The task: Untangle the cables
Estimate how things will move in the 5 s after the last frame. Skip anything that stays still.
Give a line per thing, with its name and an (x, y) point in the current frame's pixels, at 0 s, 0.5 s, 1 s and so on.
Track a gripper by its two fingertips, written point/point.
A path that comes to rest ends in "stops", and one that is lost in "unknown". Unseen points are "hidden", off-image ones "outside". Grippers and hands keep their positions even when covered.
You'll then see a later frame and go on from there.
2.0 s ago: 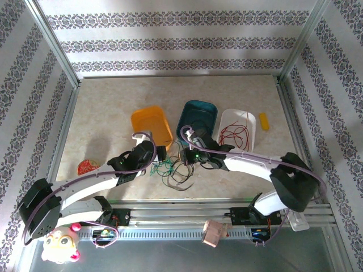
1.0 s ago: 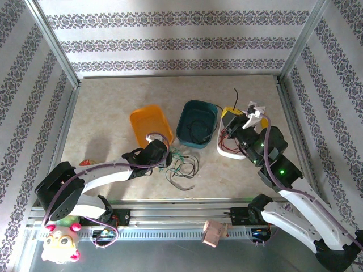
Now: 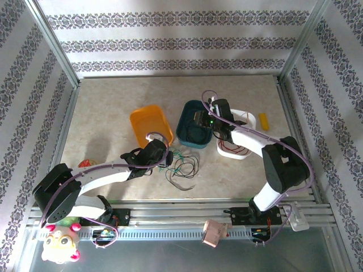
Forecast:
black cable: (180, 175) (180, 175) (181, 175) (183, 168) (192, 144) (199, 119) (197, 125) stops
black cable: (187, 166) (187, 166) (187, 166) (187, 165) (187, 160) (189, 164) (189, 165) (189, 165) (189, 165) (188, 166) (193, 155)
green cable: (175, 165) (175, 165) (175, 164) (176, 163) (178, 163) (179, 164) (178, 173) stops
robot's right gripper: (197, 116)/(204, 117) (190, 122)/(200, 120) (180, 177)/(188, 173) (184, 164)/(184, 164) (198, 136)/(198, 136) (209, 109)/(210, 108) (195, 116)/(200, 116) (196, 129)/(207, 128) (196, 163)/(207, 162) (197, 163)/(201, 162) (204, 152)/(204, 152)

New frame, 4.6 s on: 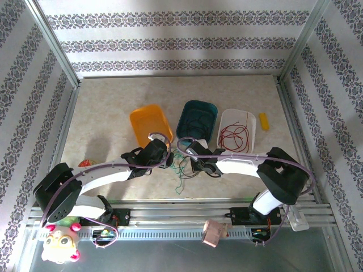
black cable: (188, 167) (194, 153) (201, 131) (199, 126) (197, 129) stops
green cable: (179, 175) (179, 174) (178, 174) (178, 174) (178, 174) (178, 173) (178, 173) (179, 163) (180, 162) (177, 157) (173, 149)
robot's left gripper: (157, 153)/(170, 156) (157, 154)/(170, 157) (157, 154)/(170, 157) (157, 154)/(170, 157) (157, 153)/(170, 157) (169, 173)/(180, 182) (174, 183)/(174, 183) (177, 166)/(177, 166) (180, 166)/(180, 166) (172, 157)/(172, 157) (165, 146)/(165, 146)
robot's right gripper: (199, 162)/(199, 162) (205, 148)/(205, 148) (220, 116)/(221, 116) (211, 105)/(211, 105) (203, 120)/(214, 121) (208, 138)/(219, 139) (213, 140)/(223, 142) (196, 147)/(204, 147) (184, 147)/(186, 146) (192, 145)/(192, 145) (198, 149)/(198, 149)

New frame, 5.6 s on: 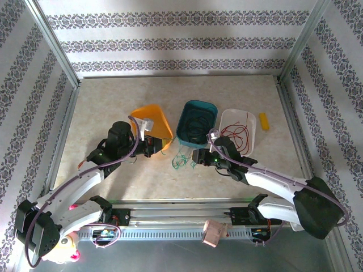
green cable: (172, 146) (173, 146) (173, 146) (173, 148) (170, 149) (168, 149) (168, 143) (163, 136) (155, 129) stops
green cable: (180, 161) (180, 159) (180, 159) (181, 159) (186, 159) (192, 159) stops
green cable: (184, 160) (182, 157) (181, 157) (182, 157) (188, 157) (194, 160) stops
robot's left gripper: (165, 142)/(166, 142) (168, 144)/(168, 144) (168, 146)/(168, 146) (168, 147)/(168, 147) (157, 148)/(157, 148) (157, 149)/(157, 149) (164, 155)/(164, 155) (148, 129)/(148, 129) (146, 124)/(155, 126) (167, 132)/(184, 143) (178, 155)/(190, 167)
robot's right gripper: (193, 154)/(200, 154) (190, 154)/(197, 154) (182, 150)/(189, 149) (187, 144)/(188, 144) (196, 145)/(196, 145) (199, 149)/(201, 149) (196, 155)/(201, 156) (196, 153)/(202, 153) (198, 155)/(203, 155) stops

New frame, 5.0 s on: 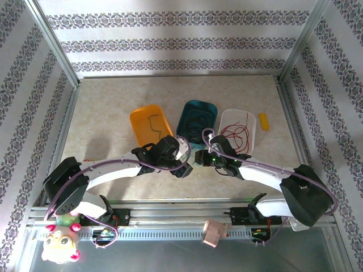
green cable: (192, 158) (191, 158) (192, 156) (193, 156) (193, 157) (194, 157) (192, 154) (187, 148) (187, 142) (185, 140) (186, 138)
green cable: (195, 159) (195, 159) (196, 158) (195, 158) (195, 158) (196, 158) (193, 154) (189, 148) (189, 142) (189, 141) (197, 140)
robot's left gripper: (178, 155)/(190, 168) (177, 160)/(188, 171) (173, 162)/(184, 172) (175, 159)/(186, 169) (190, 158)/(197, 166) (194, 160)/(197, 163) (191, 156)/(191, 156) (186, 154)/(186, 154) (185, 146)/(185, 146) (185, 146)/(185, 146) (182, 144)/(182, 144)
robot's right gripper: (196, 156)/(201, 156) (194, 155)/(199, 155) (193, 152)/(193, 152) (197, 151)/(197, 151) (201, 152)/(201, 152) (199, 151)/(199, 151) (196, 152)/(201, 153) (192, 154)/(198, 156) (197, 156)/(203, 158) (191, 155)/(192, 155) (204, 146)/(204, 146)

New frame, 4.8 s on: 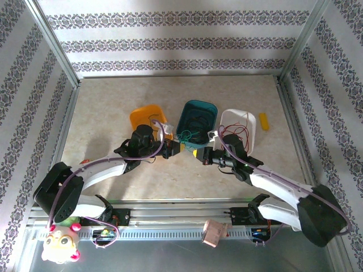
green cable: (185, 139) (187, 137) (179, 135) (165, 121) (169, 120) (172, 120) (166, 122) (153, 112) (151, 117) (150, 120) (150, 120)
green cable: (190, 141) (207, 139) (217, 137) (214, 137) (209, 136) (203, 133) (198, 128) (206, 127) (209, 127) (209, 130) (206, 134)
robot's left gripper: (183, 146)/(183, 146) (179, 145)/(179, 145) (167, 139)/(167, 139) (140, 121)/(140, 121) (132, 116)/(132, 116) (163, 125)/(163, 125) (162, 127)/(162, 127) (143, 109)/(143, 109) (141, 113)/(141, 113) (142, 129)/(142, 129) (145, 128)/(146, 127)
robot's right gripper: (195, 152)/(195, 152) (219, 148)/(219, 148) (234, 147)/(234, 147) (233, 148)/(233, 148) (232, 147)/(232, 147) (212, 143)/(212, 143) (203, 136)/(203, 136) (213, 138)/(213, 138) (214, 139)/(214, 139) (214, 142)/(214, 142) (210, 145)/(210, 145)

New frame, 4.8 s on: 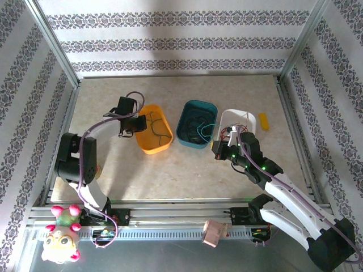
orange bin: (152, 129) (152, 129) (152, 129) (151, 129) (151, 129) (151, 129) (148, 129) (142, 129) stops
teal bin: (197, 124) (197, 124) (197, 124) (197, 124) (197, 124) (197, 124) (191, 122) (180, 119) stops
white bin: (237, 134) (237, 134) (237, 134) (237, 134) (237, 134) (237, 134) (228, 131) (214, 126) stops
red cables: (234, 137) (234, 137) (234, 137) (234, 137) (234, 137) (234, 137) (227, 134) (214, 130) stops
black cable: (196, 131) (196, 131) (196, 131) (196, 131) (196, 131) (196, 131) (191, 129) (181, 126) stops
black cable: (196, 128) (196, 128) (196, 128) (196, 128) (196, 128) (196, 128) (191, 126) (181, 123) stops
black cable: (197, 130) (197, 130) (197, 130) (197, 130) (197, 130) (197, 130) (191, 128) (182, 124) stops
green cable: (157, 130) (157, 130) (157, 130) (156, 130) (156, 130) (156, 130) (153, 131) (147, 132) stops
green cable: (150, 120) (151, 121) (149, 120) (147, 120) (147, 120) (147, 120) (145, 119) stops
green cable: (206, 133) (204, 135) (179, 130) (157, 136) (155, 139) (155, 139) (151, 140) (144, 140) stops
robot's left gripper: (144, 126)/(145, 126) (142, 122)/(152, 120) (116, 117)/(134, 111) (105, 129)/(124, 122) (99, 139)/(119, 130) (90, 147)/(110, 138) (83, 152)/(103, 142) (82, 148)/(102, 139) (82, 147)/(102, 139) (92, 136)/(112, 130) (103, 127)/(123, 125)
robot's right gripper: (212, 144)/(212, 144) (209, 146)/(209, 146) (194, 143)/(194, 143) (159, 134)/(165, 133) (205, 127)/(215, 129) (271, 147)/(277, 158) (256, 141)/(264, 149) (237, 127)/(246, 132) (242, 128)/(264, 132) (246, 134)/(266, 139) (241, 126)/(260, 129)

